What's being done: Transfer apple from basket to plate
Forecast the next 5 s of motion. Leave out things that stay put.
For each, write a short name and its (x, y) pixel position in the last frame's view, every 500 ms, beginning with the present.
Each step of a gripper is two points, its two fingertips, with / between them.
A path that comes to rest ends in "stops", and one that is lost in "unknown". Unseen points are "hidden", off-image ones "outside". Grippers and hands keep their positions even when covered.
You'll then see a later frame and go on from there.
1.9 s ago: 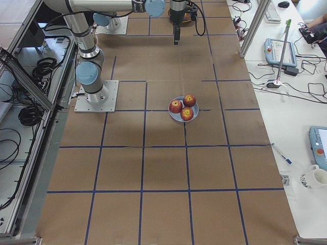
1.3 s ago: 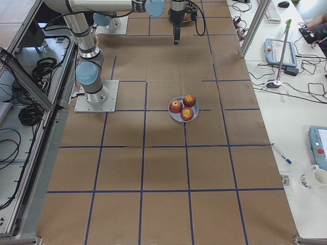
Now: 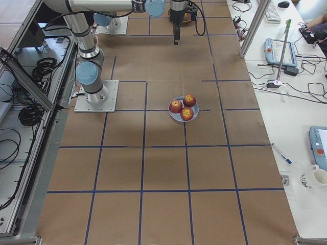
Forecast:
robot's left gripper: outside/(173, 6) outside/(175, 3) (186, 0)/(181, 5) (187, 6)/(181, 10) (188, 9)/(182, 12) (188, 12)/(182, 16) (185, 15)/(179, 18) (185, 15)/(181, 18) (186, 15)/(184, 18) (183, 28)/(182, 32) (182, 44)/(181, 48)

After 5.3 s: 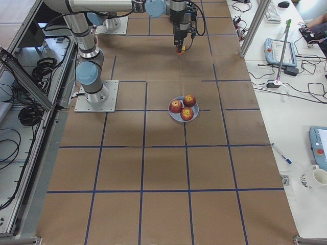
robot's left gripper: (181, 48)/(180, 53) (181, 51)/(180, 56) (181, 47)/(180, 54) (182, 28)/(181, 35) (174, 2)/(173, 8) outside stops
robot's right gripper: (175, 35)/(176, 45) (175, 35)/(176, 45) (175, 35)/(176, 44) (175, 35)/(176, 45) (175, 35)/(176, 45) (178, 31)/(178, 41) (182, 27)/(182, 35) (182, 36)/(182, 44) (182, 45)/(182, 53) (180, 51)/(180, 58) (181, 52)/(181, 57)

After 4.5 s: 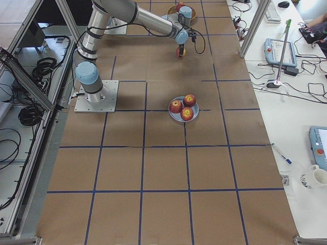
red-yellow apple: (181, 53) (184, 54) (186, 55) (188, 60) (186, 85) (187, 98) stops
robot's right gripper: (180, 50)/(180, 58) (181, 52)/(181, 57) (186, 45)/(186, 50) (187, 60)/(189, 67) (183, 88)/(185, 95) (185, 97)/(187, 104) (185, 100)/(188, 107) (184, 98)/(188, 108) (185, 93)/(190, 105) (184, 71)/(189, 82) (176, 46)/(178, 56)

